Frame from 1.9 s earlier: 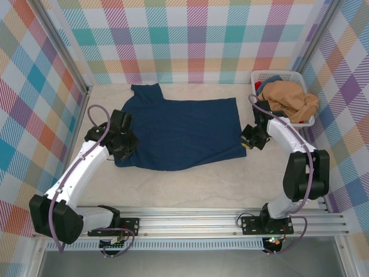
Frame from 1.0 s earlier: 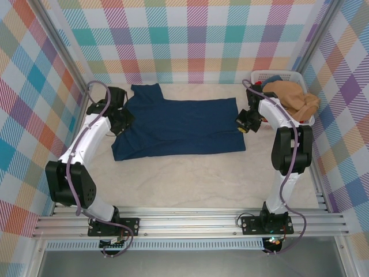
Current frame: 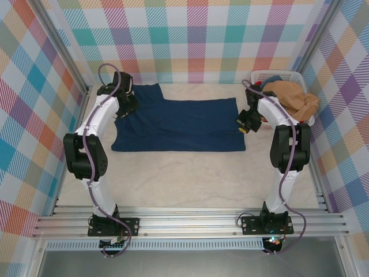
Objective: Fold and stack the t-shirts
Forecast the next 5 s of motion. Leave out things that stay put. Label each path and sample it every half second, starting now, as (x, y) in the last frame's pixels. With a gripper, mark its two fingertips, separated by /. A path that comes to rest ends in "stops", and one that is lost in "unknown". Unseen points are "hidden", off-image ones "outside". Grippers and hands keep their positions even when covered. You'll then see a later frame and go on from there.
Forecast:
robot's left gripper: (130, 111)/(130, 111) (128, 113)/(128, 113) (124, 113)/(124, 113) (122, 114)/(122, 114) (117, 118)/(127, 112) (130, 136)/(136, 131) (136, 136)/(139, 133) (137, 138)/(141, 135) (141, 129)/(141, 129) (146, 115)/(146, 115) (154, 113)/(154, 113)
robot's right gripper: (243, 131)/(243, 131) (244, 130)/(244, 130) (244, 127)/(244, 127) (242, 123)/(242, 123) (236, 116)/(243, 121) (227, 136)/(231, 139) (225, 138)/(229, 141) stops

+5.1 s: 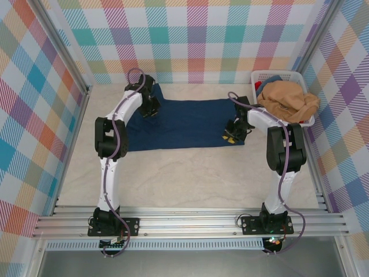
robot's left gripper: (154, 113)/(154, 113) (154, 109)/(154, 109) (156, 107)/(156, 107) (140, 103)/(147, 98) (127, 108)/(130, 105) (130, 114)/(135, 111) (131, 108)/(134, 106) (131, 109)/(135, 107) (133, 110)/(135, 109) (134, 108)/(134, 108) (133, 103)/(134, 103)
robot's right gripper: (225, 138)/(228, 140) (225, 139)/(228, 141) (225, 139)/(228, 141) (225, 137)/(230, 140) (226, 133)/(230, 136) stops

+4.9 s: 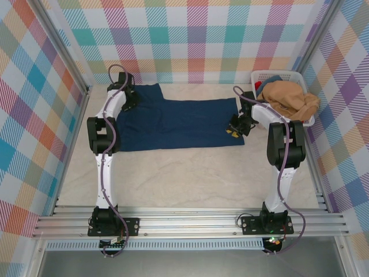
navy blue t-shirt: (174, 121) (174, 121) (174, 121) (172, 129) (167, 144) (163, 149) stops
robot's left gripper: (133, 105)/(134, 105) (132, 99)/(134, 98) (126, 125)/(132, 120) (128, 152)/(132, 147) (113, 175)/(117, 169) (109, 144)/(115, 136) (127, 108)/(133, 102) (129, 103)/(135, 98) (130, 103)/(136, 97) (131, 99)/(137, 94) (128, 99)/(135, 94)
robot's right gripper: (229, 132)/(232, 134) (228, 132)/(232, 135) (230, 125)/(233, 127) (230, 136)/(234, 138) (223, 160)/(228, 162) (224, 144)/(232, 147) (228, 121)/(234, 124) (228, 125)/(233, 127) (227, 126)/(229, 127) (229, 127)/(229, 127) (228, 129)/(228, 129)

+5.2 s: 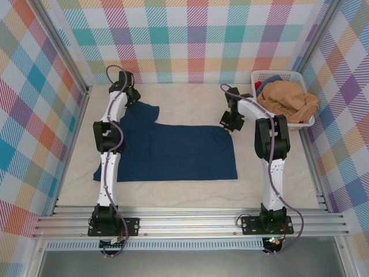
navy blue t-shirt: (163, 149) (163, 149) (163, 150) (164, 150) (164, 153) (165, 158) (165, 160) stops
robot's left gripper: (130, 102)/(135, 98) (133, 102)/(133, 102) (134, 92)/(134, 92) (127, 100)/(127, 100) (120, 127)/(121, 127) (114, 152)/(114, 151) (107, 157)/(107, 157) (106, 166)/(106, 166) (107, 171)/(107, 171) (110, 172)/(110, 172) (112, 175)/(112, 175)
robot's right gripper: (228, 130)/(228, 130) (228, 130)/(228, 130) (227, 126)/(227, 126) (226, 124)/(226, 124) (227, 134)/(227, 134) (230, 142)/(230, 142) (233, 144)/(233, 144) (235, 151)/(235, 151) (236, 149)/(236, 149) (236, 150)/(236, 150) (236, 152)/(236, 152)

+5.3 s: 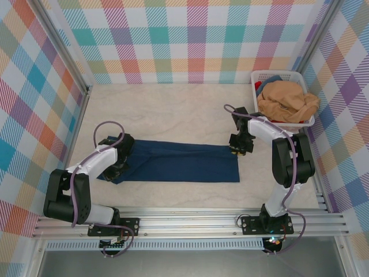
robot's left gripper: (109, 177)/(114, 174) (117, 155)/(126, 150) (123, 154)/(130, 150) (126, 155)/(127, 154) (137, 164)/(137, 164) (144, 176)/(145, 176) (141, 175)/(152, 172) (147, 161)/(154, 157) (156, 172)/(163, 170) (155, 174)/(162, 171) (154, 175)/(160, 173)
robot's right gripper: (235, 153)/(238, 154) (233, 149)/(239, 150) (231, 150)/(236, 151) (231, 149)/(235, 150) (230, 149)/(234, 150) (229, 149)/(233, 150) (228, 149)/(232, 150) (232, 145)/(238, 147) (233, 162)/(238, 164) (233, 162)/(239, 165) (236, 159)/(237, 160)

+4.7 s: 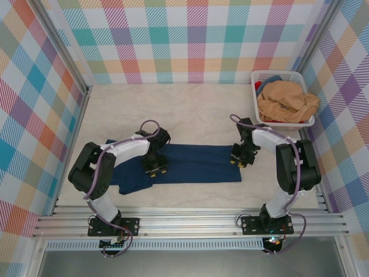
robot's left gripper: (155, 175)/(162, 172) (154, 175)/(160, 174) (145, 173)/(155, 170) (115, 191)/(122, 184) (120, 195)/(124, 191) (121, 185)/(122, 185) (121, 172)/(121, 172) (120, 177)/(120, 177) (113, 177)/(123, 170) (131, 177)/(135, 173) (142, 182)/(147, 178)
robot's right gripper: (233, 163)/(238, 165) (237, 155)/(238, 155) (236, 156)/(243, 158) (228, 151)/(235, 154) (223, 151)/(230, 153) (193, 161)/(200, 162) (197, 160)/(204, 160) (202, 159)/(208, 160) (205, 157)/(212, 158) (214, 152)/(220, 153) (218, 150)/(224, 152)

